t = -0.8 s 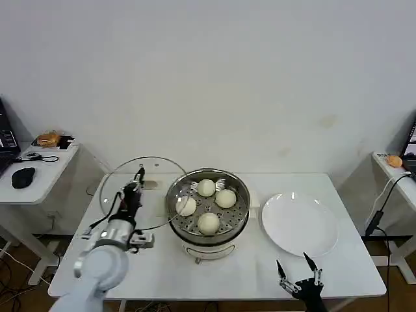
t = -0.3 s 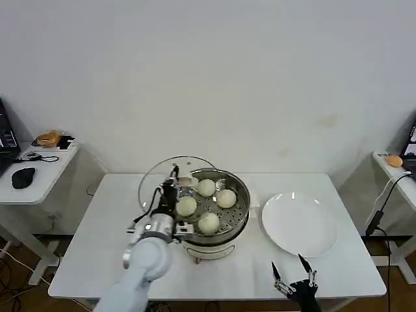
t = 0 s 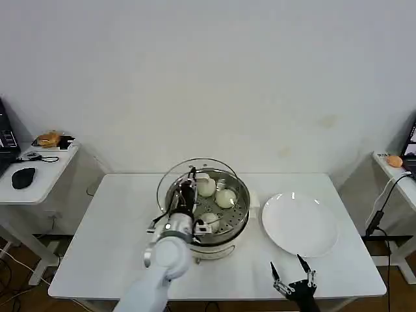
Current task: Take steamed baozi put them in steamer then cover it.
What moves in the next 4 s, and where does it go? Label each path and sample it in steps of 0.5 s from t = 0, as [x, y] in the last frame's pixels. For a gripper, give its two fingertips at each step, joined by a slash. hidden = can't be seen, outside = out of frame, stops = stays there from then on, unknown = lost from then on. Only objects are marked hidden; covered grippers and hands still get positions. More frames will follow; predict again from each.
glass lid with white handle: [198, 193] [208, 198] [208, 201] stops
robot's left gripper: [197, 171]/[197, 171] [211, 178]/[211, 178] [210, 180]/[210, 180] [210, 172]/[211, 189] [207, 172]/[209, 189] [204, 179]/[209, 196] [165, 196]/[186, 210] [104, 241]/[131, 241] [93, 260]/[121, 257]
robot's right gripper: [273, 260]/[296, 253] [271, 260]/[294, 254] [269, 261]/[292, 254] [268, 261]/[290, 255] [265, 262]/[287, 256] [264, 263]/[286, 257] [262, 261]/[284, 254] [264, 264]/[286, 257] [266, 265]/[289, 259]

